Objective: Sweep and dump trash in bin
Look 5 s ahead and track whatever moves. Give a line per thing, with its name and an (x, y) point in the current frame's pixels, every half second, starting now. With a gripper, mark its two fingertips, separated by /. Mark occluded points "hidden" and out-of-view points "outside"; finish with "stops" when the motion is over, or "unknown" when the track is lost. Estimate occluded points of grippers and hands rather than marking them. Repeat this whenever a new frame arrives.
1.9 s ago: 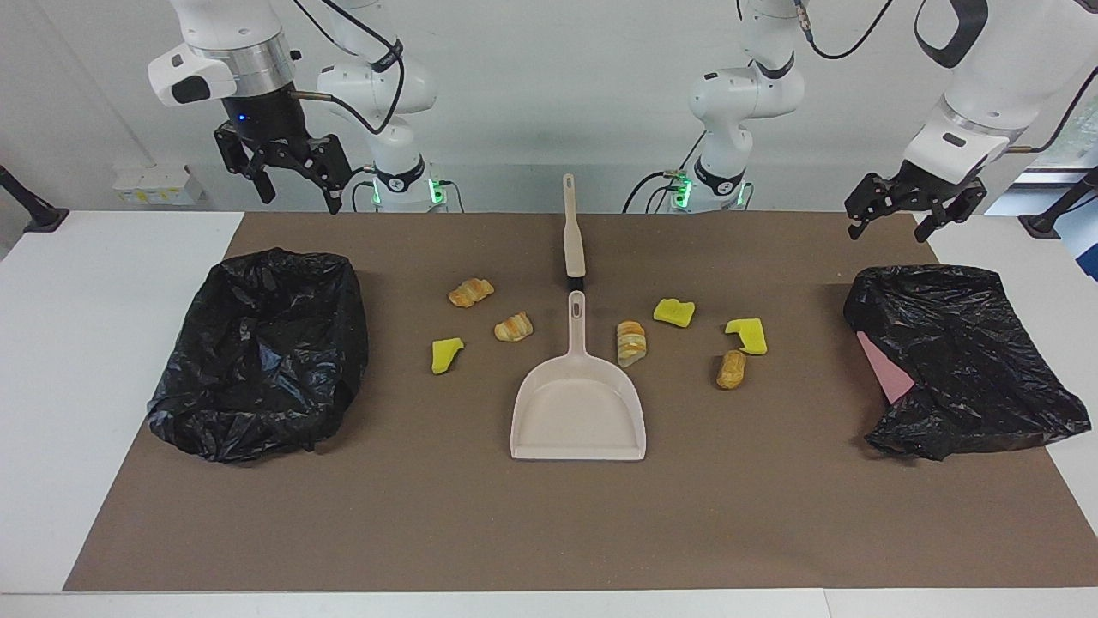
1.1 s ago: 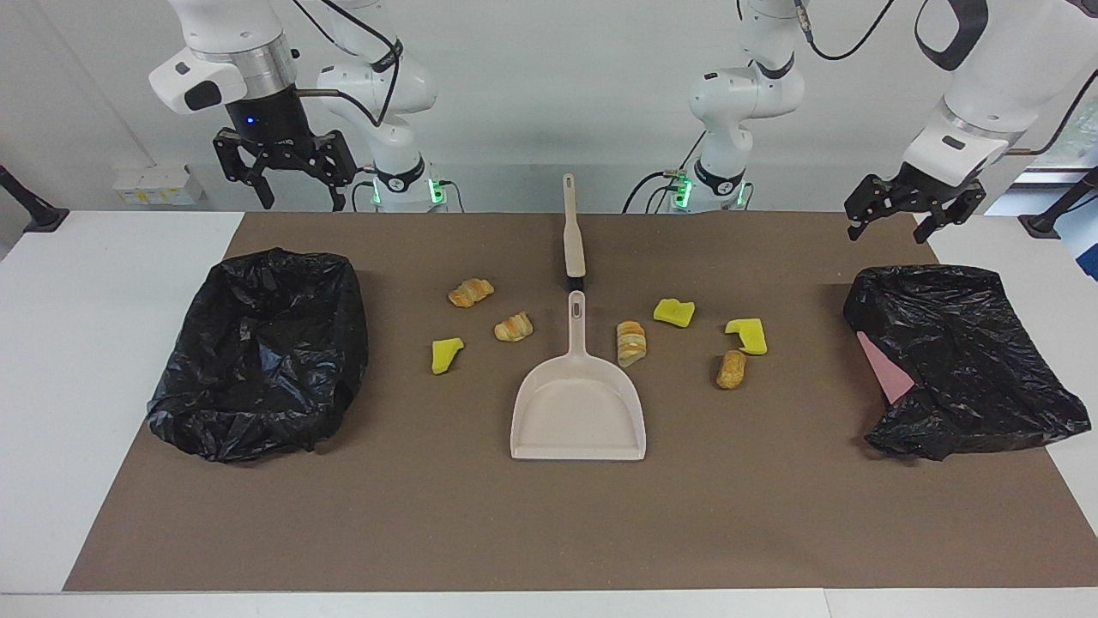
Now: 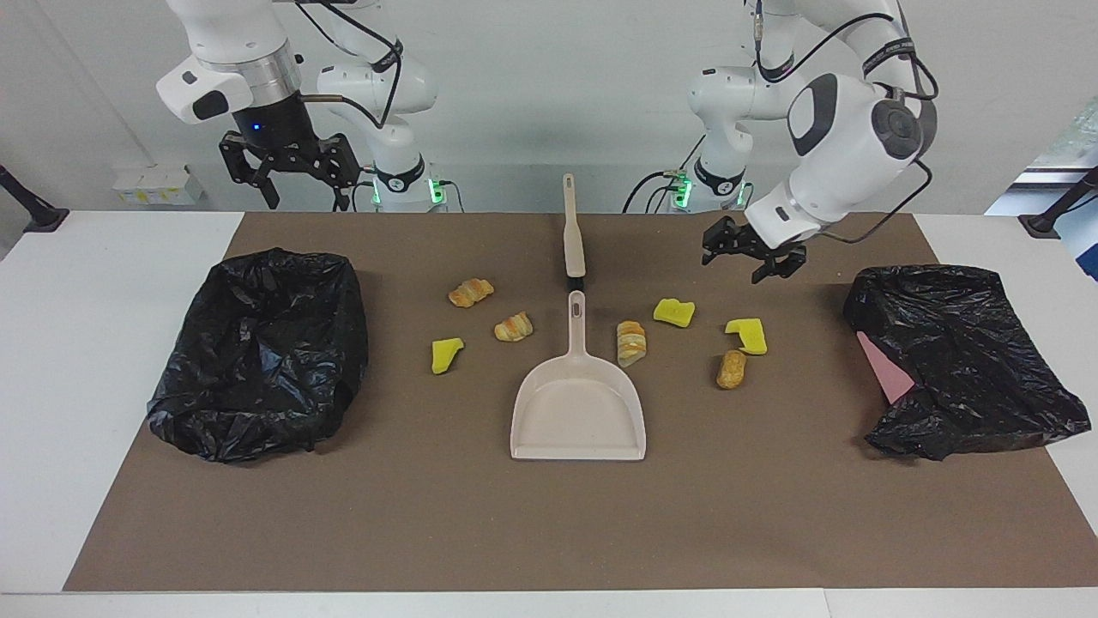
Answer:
beige dustpan: (578, 397) (578, 397) (578, 397) (578, 397) (578, 397) (578, 397) (575, 397) (561, 402) (569, 400) (575, 398) (554, 387)
beige hand brush: (573, 237) (573, 237) (573, 237) (573, 237) (573, 237) hidden hidden (683, 277) (757, 291) (791, 297) (761, 318)
robot's left gripper: (684, 258)/(728, 276) (604, 216)/(647, 232) (559, 210)/(600, 218) (552, 208)/(590, 215) (559, 213)/(582, 215) (574, 223)/(585, 223) (613, 242)/(624, 240) (656, 247)/(667, 245) (726, 268)/(736, 263) (755, 278)/(765, 274) (738, 296)/(749, 295)
robot's right gripper: (277, 206)/(342, 208) (316, 252)/(379, 255) (427, 316)/(484, 320) (517, 337)/(569, 341) (563, 347)/(611, 348) (558, 342)/(601, 344) (562, 340)/(590, 344) (559, 343)/(575, 345) (534, 349)/(551, 346) (504, 358)/(516, 347) (479, 369)/(485, 355)

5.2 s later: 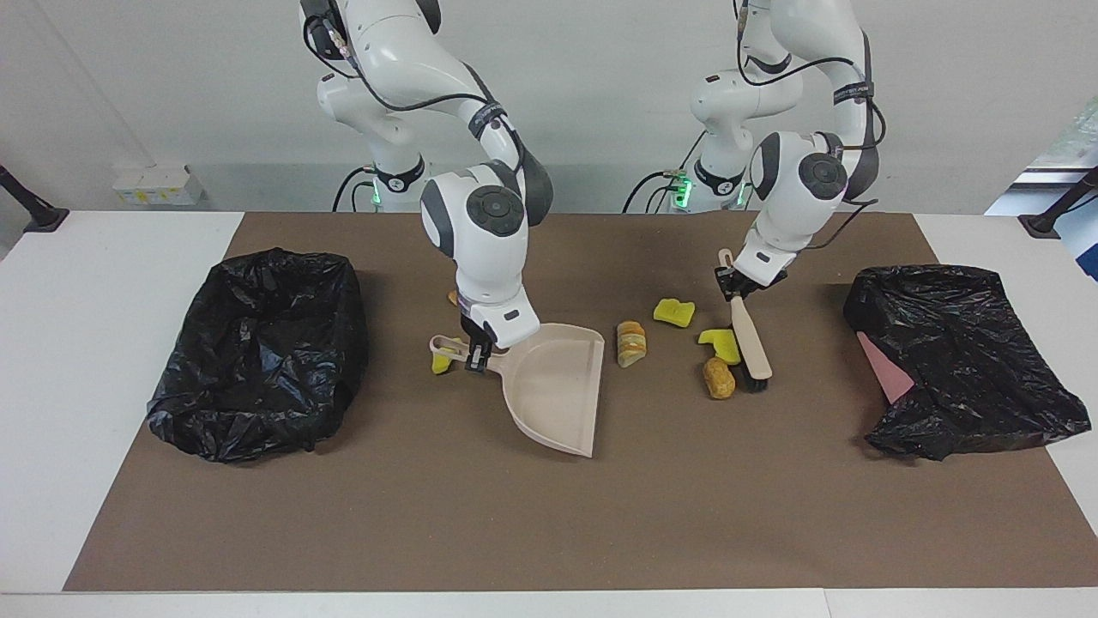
beige hand brush: (746, 328) (718, 331) (691, 329) (652, 326) (632, 320) (646, 312) (681, 279) (684, 267) (668, 312) (636, 338) (615, 337)
striped bread piece: (631, 343) (631, 343) (625, 343) (610, 344) (606, 347) (609, 352) (609, 352) (609, 352) (609, 352) (601, 349) (576, 343)
yellow sponge chunk: (674, 312) (674, 312) (672, 311) (666, 309) (664, 309) (664, 309) (662, 307) (662, 308) (649, 343) (622, 365) (598, 366)
yellow and green sponge piece: (721, 343) (692, 343) (666, 343) (632, 345) (623, 348) (637, 344) (671, 331) (670, 332) (651, 370) (620, 388) (585, 394)
golden bread roll: (719, 378) (697, 379) (675, 384) (645, 392) (631, 398) (631, 405) (631, 405) (631, 405) (627, 407) (617, 410) (613, 414)
robot's left gripper: (725, 299)/(737, 298) (702, 300)/(713, 300) (670, 299)/(681, 300) (629, 297)/(640, 297) (580, 285)/(591, 286) (634, 289)/(644, 286) (651, 260)/(659, 253) (645, 257)/(652, 250) (643, 292)/(652, 288) (614, 313)/(625, 311) (562, 295)/(574, 296)

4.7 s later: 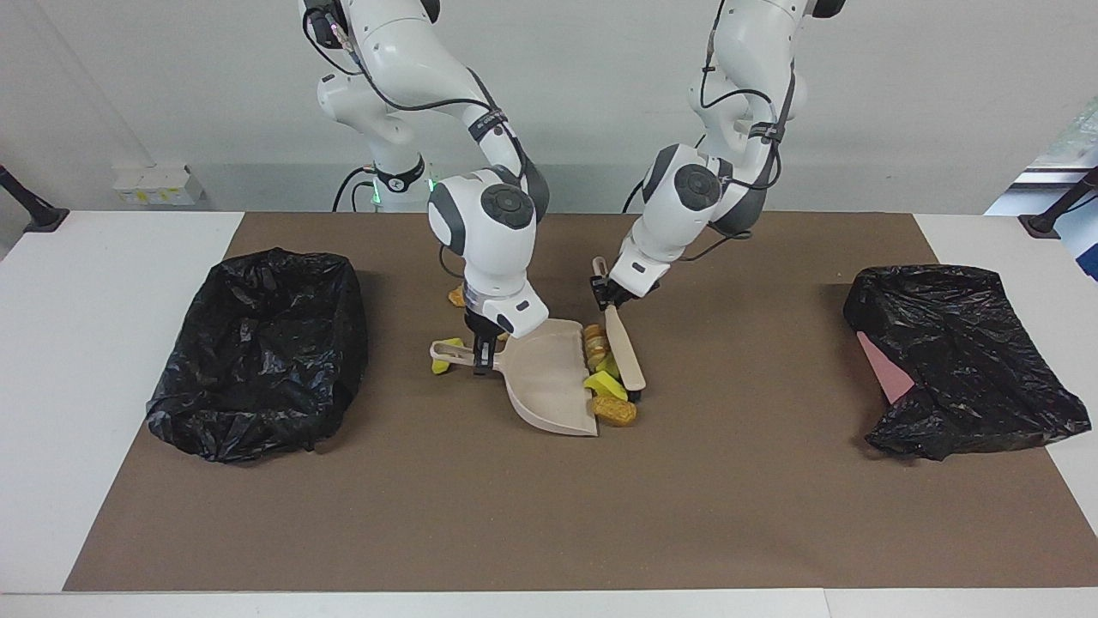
beige dustpan: (539, 373) (539, 373) (539, 373) (539, 373) (539, 373) (539, 375) (537, 384) (515, 390) (436, 372) (381, 354) (271, 317)
beige hand brush: (619, 338) (613, 337) (620, 342) (642, 357) (605, 357) (595, 354) (654, 369) (650, 352) (615, 308) (594, 283) (590, 278)
striped bread piece: (595, 347) (568, 341) (548, 337) (549, 338) (547, 337) (546, 337) (547, 347) (529, 351) (462, 331) (412, 311) (307, 276)
yellow sponge chunk: (607, 366) (594, 366) (586, 367) (592, 369) (579, 364) (562, 356) (570, 367) (551, 374) (480, 358) (427, 342) (312, 308)
yellow and green sponge piece: (606, 386) (576, 397) (554, 405) (551, 404) (538, 395) (524, 380) (526, 393) (501, 399) (418, 378) (359, 359) (239, 316)
golden bread roll: (612, 410) (613, 415) (614, 419) (606, 417) (572, 398) (552, 380) (556, 393) (534, 400) (454, 382) (396, 364) (275, 326)
robot's left gripper: (597, 307)/(608, 307) (554, 291)/(566, 292) (614, 315)/(625, 315) (638, 338)/(650, 338) (589, 315)/(600, 318) (592, 318)/(604, 320) (639, 338)/(650, 337) (618, 309)/(629, 307) (580, 271)/(591, 269) (573, 257)/(583, 255) (570, 250)/(581, 249)
robot's right gripper: (480, 373)/(480, 360) (480, 373)/(480, 359) (480, 373)/(480, 359) (480, 373)/(480, 360) (480, 373)/(481, 360) (480, 374)/(481, 360) (475, 386)/(476, 372) (432, 385)/(436, 371) (360, 363)/(369, 349) (240, 298)/(252, 285) (168, 273)/(184, 260)

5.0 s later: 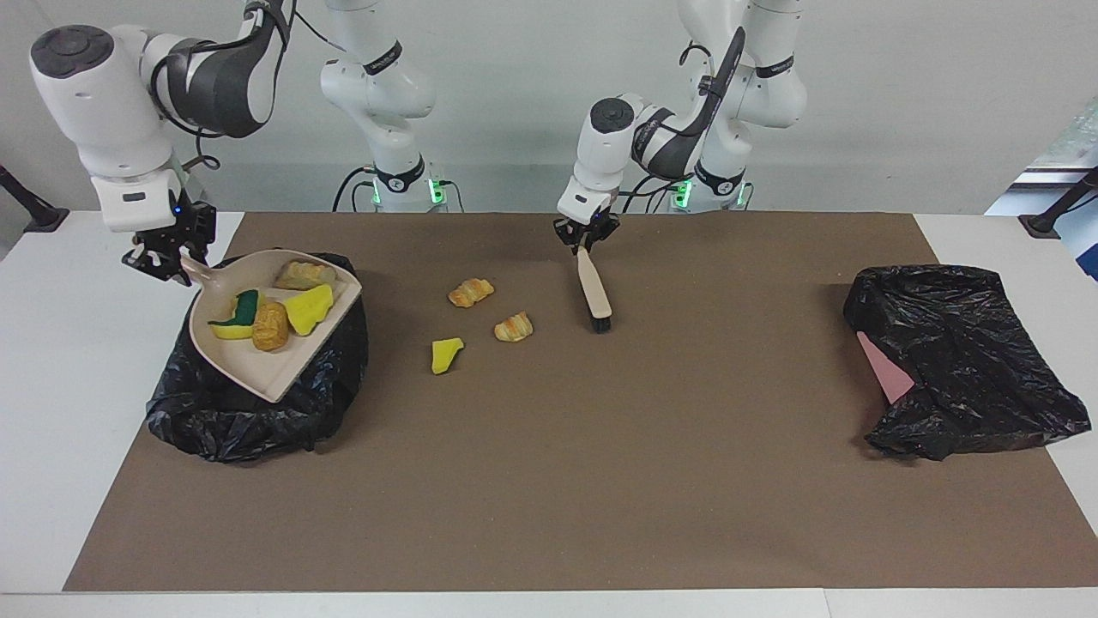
beige dustpan: (268, 316) (242, 310) (228, 307) (210, 302) (195, 296) (197, 288) (248, 309) (348, 351) (454, 397) (494, 409) (555, 423)
striped bread piece: (304, 275) (285, 281) (277, 286) (271, 292) (265, 298) (281, 335) hidden hidden (281, 335) stops
yellow sponge chunk: (309, 307) (283, 316) (273, 324) (283, 329) (291, 329) (299, 323) hidden hidden (299, 323) stops
yellow and green sponge piece: (235, 314) (214, 309) (207, 313) (207, 319) (207, 323) (245, 350) hidden hidden (245, 350) stops
golden bread roll: (271, 324) (244, 328) (235, 336) (255, 355) (269, 368) (266, 373) hidden hidden (266, 373) stops
robot's left gripper: (570, 250)/(581, 249) (571, 259)/(609, 256) (632, 302)/(672, 295) (699, 329)/(742, 323) (722, 315)/(769, 310) (747, 310)/(797, 304) (796, 300)/(848, 295) (826, 279)/(881, 278) (831, 245)/(888, 243) stops
robot's right gripper: (167, 272)/(183, 260) (159, 258)/(177, 249) (164, 247)/(183, 239) (139, 235)/(159, 227) (133, 222)/(153, 214) (143, 218)/(161, 210) (195, 227)/(214, 220) (316, 281)/(336, 279) (447, 326)/(466, 327) (559, 359)/(576, 361) (581, 365)/(598, 366)

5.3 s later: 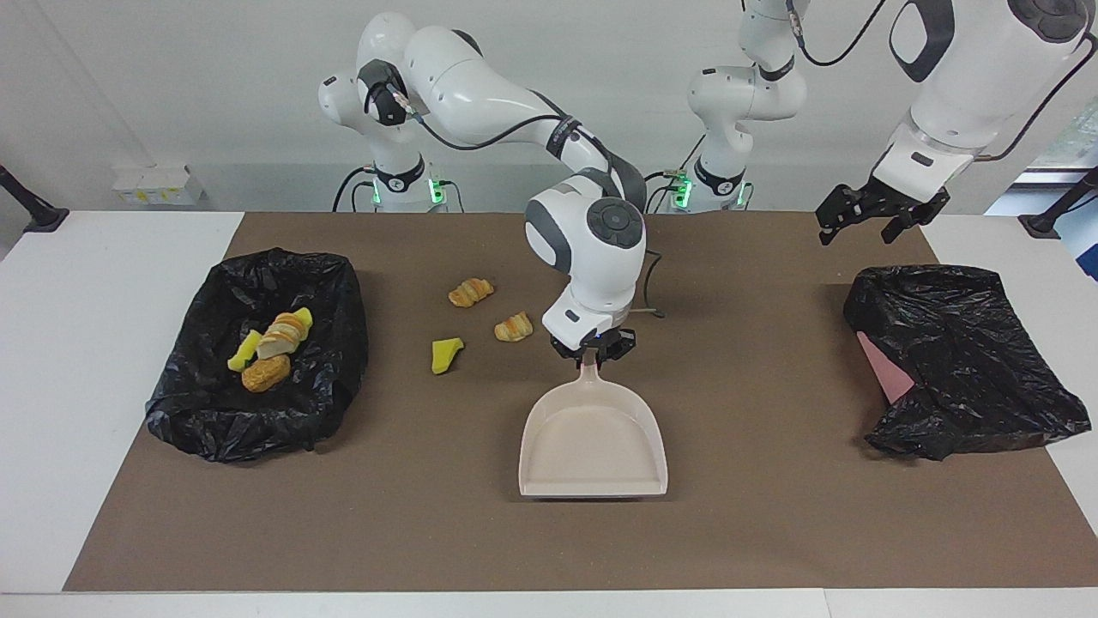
beige dustpan: (592, 431) (593, 434) (594, 434) (594, 434) (594, 434) (594, 434) (594, 434) (594, 434) (594, 434) (599, 433) (621, 428)
beige hand brush: hidden hidden hidden hidden (582, 271) (582, 271) (582, 271) (564, 263) (516, 247) (491, 253) (467, 260)
robot's left gripper: (829, 240)/(886, 238) (829, 239)/(886, 237) (832, 237)/(889, 235) (830, 236)/(887, 234) (817, 244)/(874, 244) (776, 282)/(833, 285) (679, 335)/(733, 336) (597, 354)/(647, 355) (560, 356)/(602, 356) (581, 364)/(596, 364) (649, 340)/(665, 346)
robot's right gripper: (577, 368)/(594, 368) (576, 370)/(592, 370) (569, 368)/(601, 368) (559, 334)/(611, 333) (555, 255)/(602, 253) (551, 235)/(592, 230) (557, 235)/(582, 232) (565, 230)/(577, 229) (509, 208)/(521, 210) (470, 221)/(479, 227) (500, 231)/(508, 237)

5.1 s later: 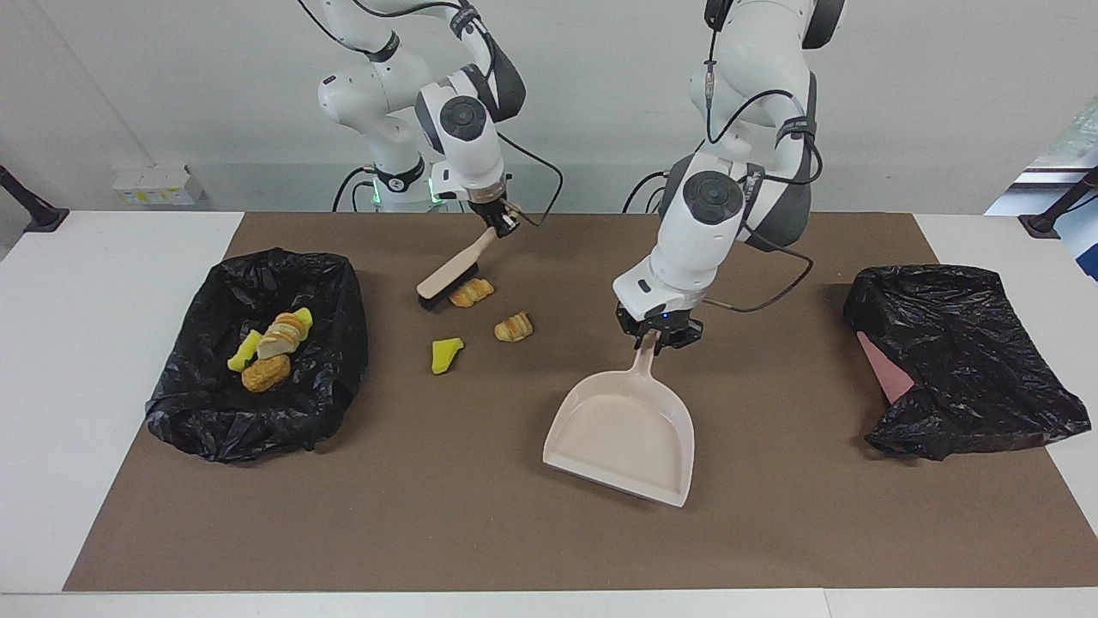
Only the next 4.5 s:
beige dustpan: (624, 427) (636, 374) (613, 313) (608, 317) (601, 322) (600, 331) (599, 335) (597, 336) (597, 336) (602, 344)
beige hand brush: (463, 261) (497, 283) (493, 333) (505, 335) (559, 316) (522, 348) (463, 392) (471, 388) (535, 355) (555, 329)
small croissant: (472, 292) (495, 312) (509, 347) (519, 350) (576, 334) (592, 341) (592, 346) (590, 347) (592, 347) (596, 354)
small striped croissant: (513, 326) (513, 326) (531, 348) (540, 350) (595, 333) (615, 333) (615, 336) stops
yellow sponge wedge: (446, 354) (446, 354) (461, 382) (478, 393) (490, 391) (491, 391) (483, 395) (487, 396) (549, 364) (578, 339)
robot's left gripper: (659, 332)/(675, 339) (684, 295)/(695, 306) (667, 271)/(675, 283) (659, 281)/(666, 293) (652, 289)/(659, 300) (655, 294)/(662, 305) stops
robot's right gripper: (508, 235)/(516, 241) (520, 270)/(530, 275) (498, 290)/(509, 290) (515, 293)/(527, 292) (555, 274)/(566, 272) (515, 303)/(527, 302) (434, 353)/(447, 352) (463, 339)/(476, 337) (531, 302)/(542, 298) (528, 287)/(540, 284)

